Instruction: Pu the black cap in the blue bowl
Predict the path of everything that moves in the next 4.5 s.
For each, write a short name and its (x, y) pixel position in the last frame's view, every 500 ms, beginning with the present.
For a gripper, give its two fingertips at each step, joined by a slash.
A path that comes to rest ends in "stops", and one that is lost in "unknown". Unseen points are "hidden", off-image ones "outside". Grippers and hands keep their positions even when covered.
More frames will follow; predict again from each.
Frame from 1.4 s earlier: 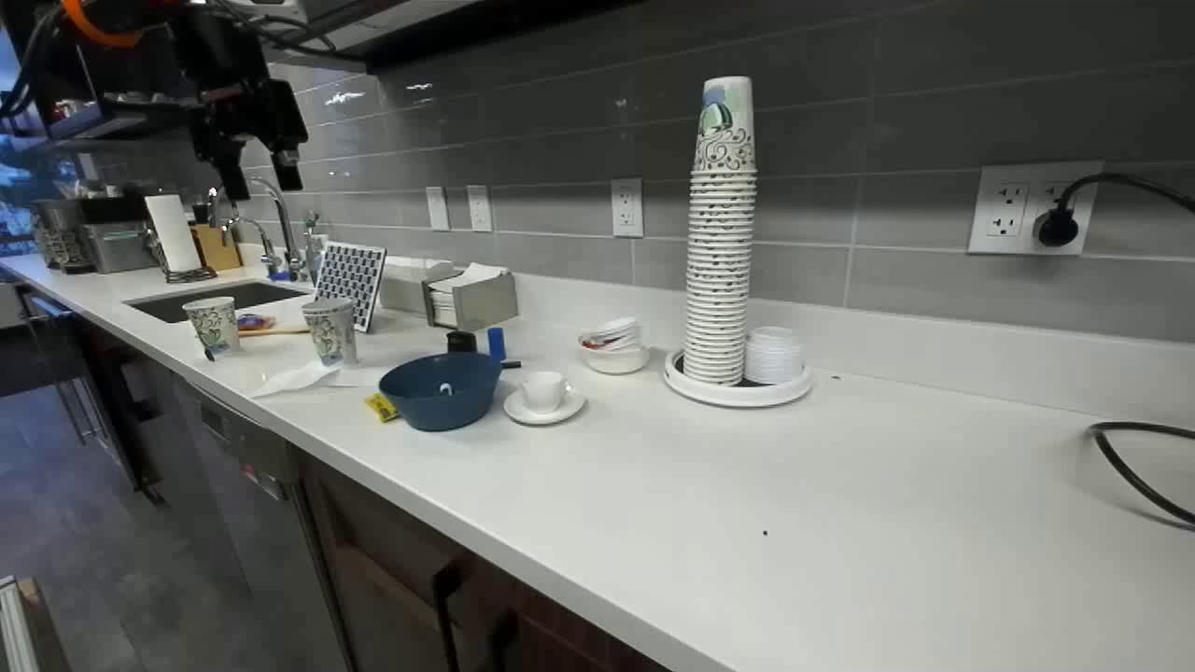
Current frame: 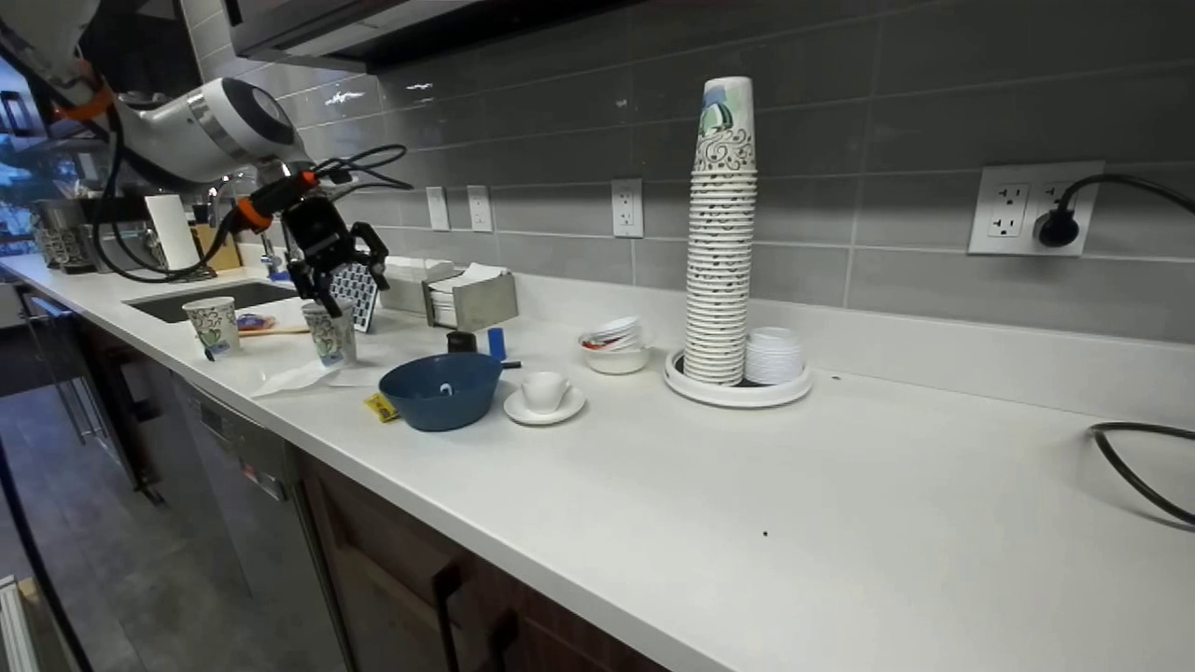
gripper: (385, 289)/(342, 315) (414, 308)/(365, 328) (442, 342)/(392, 359) (453, 359)/(418, 371) (459, 353)/(421, 366) (465, 366)/(435, 375) (452, 375)/(448, 377) (433, 330)/(432, 330) (450, 303)/(449, 303) (469, 329)/(459, 333)

